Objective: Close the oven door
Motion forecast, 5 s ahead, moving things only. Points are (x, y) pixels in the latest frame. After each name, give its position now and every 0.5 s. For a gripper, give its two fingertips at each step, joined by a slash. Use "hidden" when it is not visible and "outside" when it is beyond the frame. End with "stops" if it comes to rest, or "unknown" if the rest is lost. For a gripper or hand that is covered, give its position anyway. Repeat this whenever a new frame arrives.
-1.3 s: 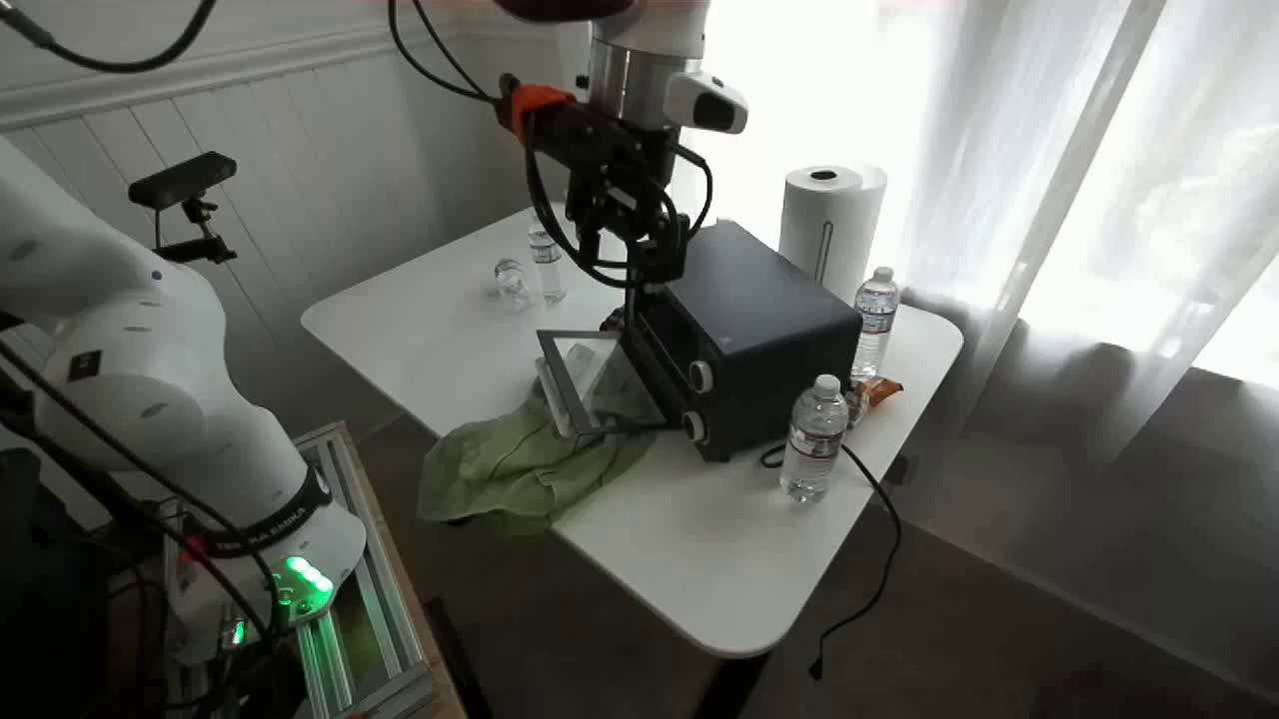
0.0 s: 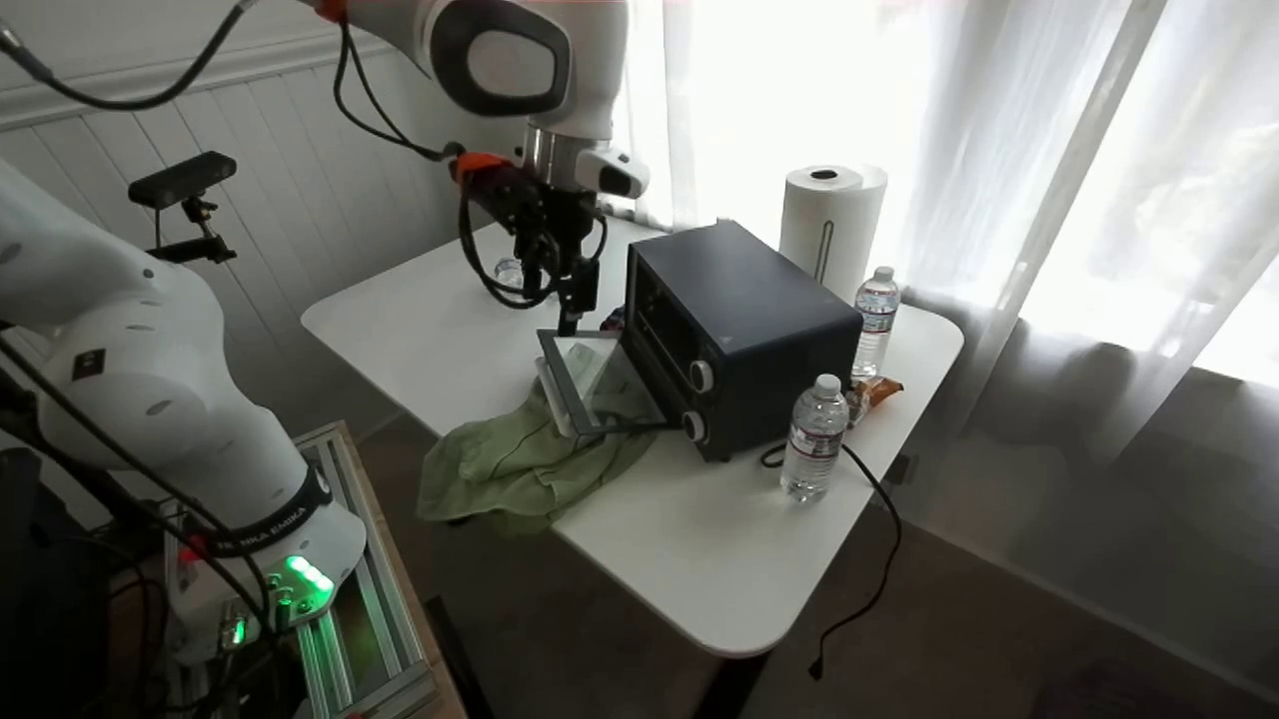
glass oven door: (602, 382) (602, 382) (602, 382) (602, 382) (602, 382) (602, 382) (602, 382) (602, 382) (602, 378) (608, 366) (618, 355)
gripper: (566, 336)/(534, 303) (540, 368)/(525, 332) (538, 369)/(525, 333) (542, 373)/(527, 342) (530, 389)/(525, 372) (537, 392)/(537, 391) (548, 397)/(548, 397) (553, 394)/(553, 394) (554, 390)/(554, 389) (567, 362)/(567, 361) (581, 335)/(581, 335)

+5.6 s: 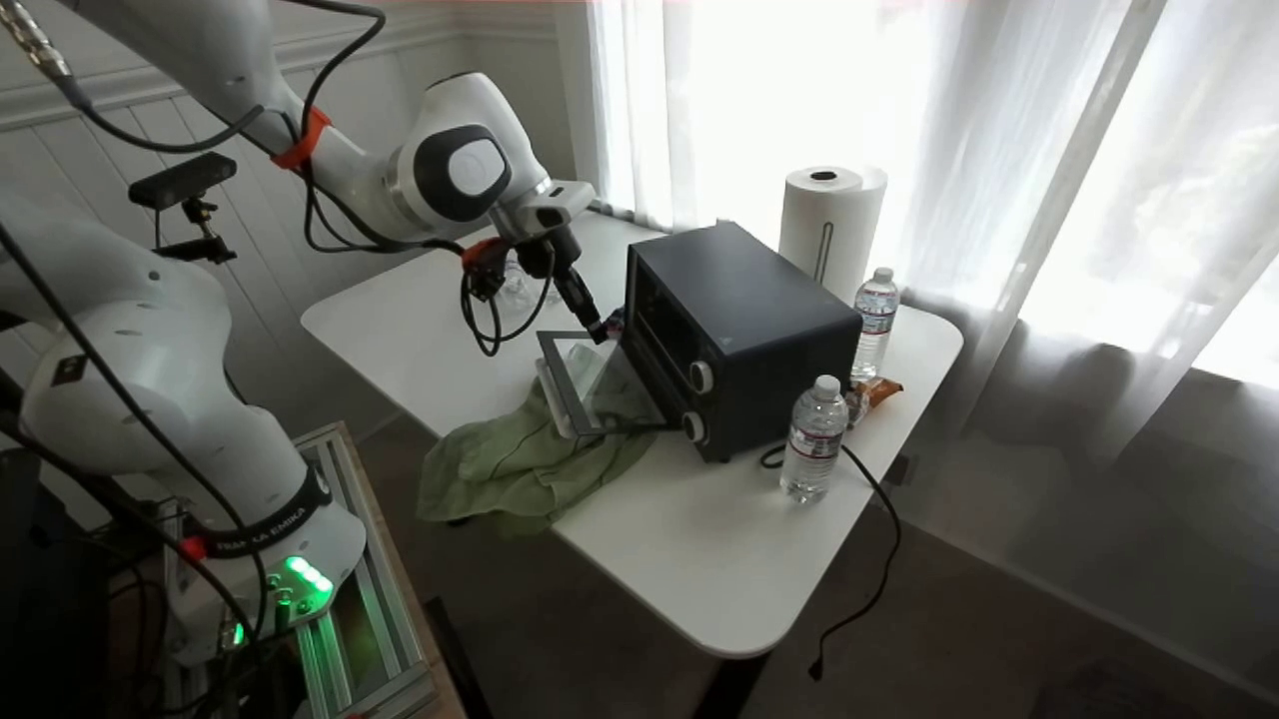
glass oven door: (602, 382) (602, 382) (602, 382) (602, 382) (602, 381) (603, 377) (603, 374) (613, 365) (624, 356) (635, 346) (642, 342)
gripper: (602, 339)/(602, 338) (577, 350)/(577, 350) (537, 372)/(537, 372) (537, 400)/(537, 400) (553, 400)/(553, 400) (555, 400)/(555, 400) (560, 386)/(560, 386) (572, 357)/(571, 357) (589, 338)/(589, 338) (611, 327)/(611, 327) (628, 317)/(628, 317)

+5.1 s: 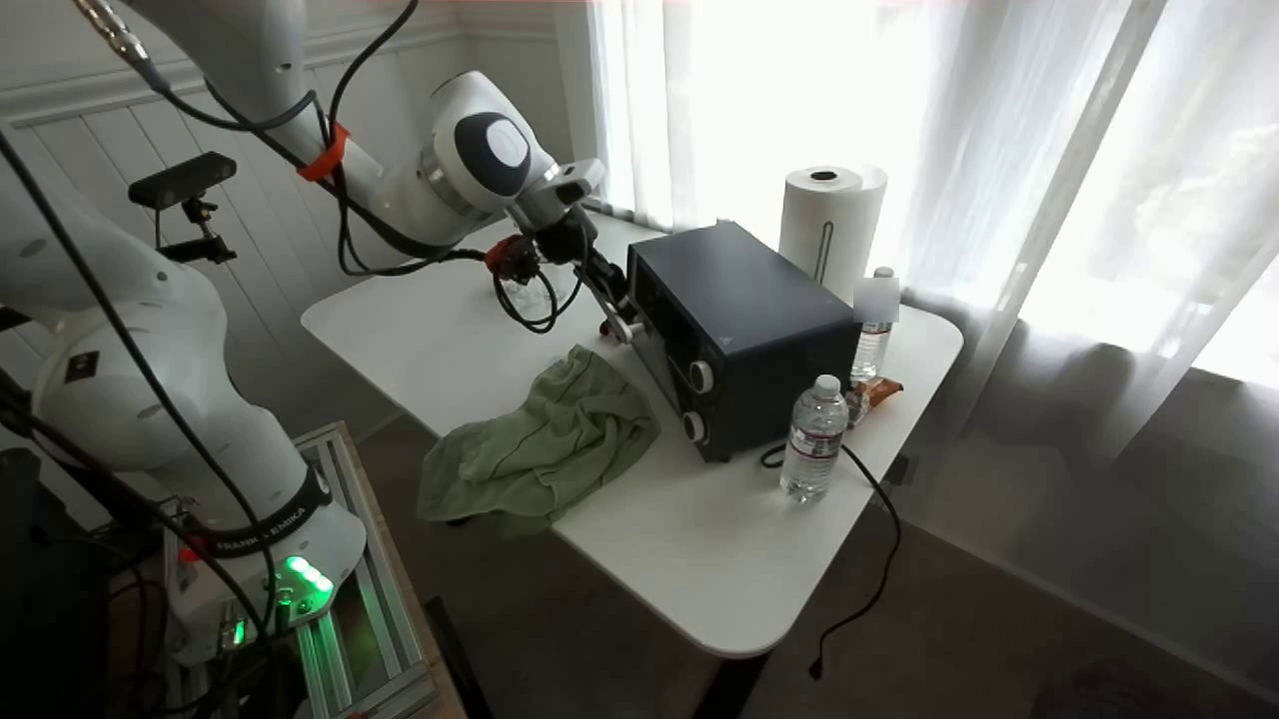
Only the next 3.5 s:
gripper: (630, 316)/(630, 316) (649, 306)/(649, 306) (662, 283)/(662, 283) (623, 302)/(623, 302) (598, 287)/(598, 287) (561, 289)/(561, 289) (498, 256)/(495, 250) (469, 219)/(469, 211)

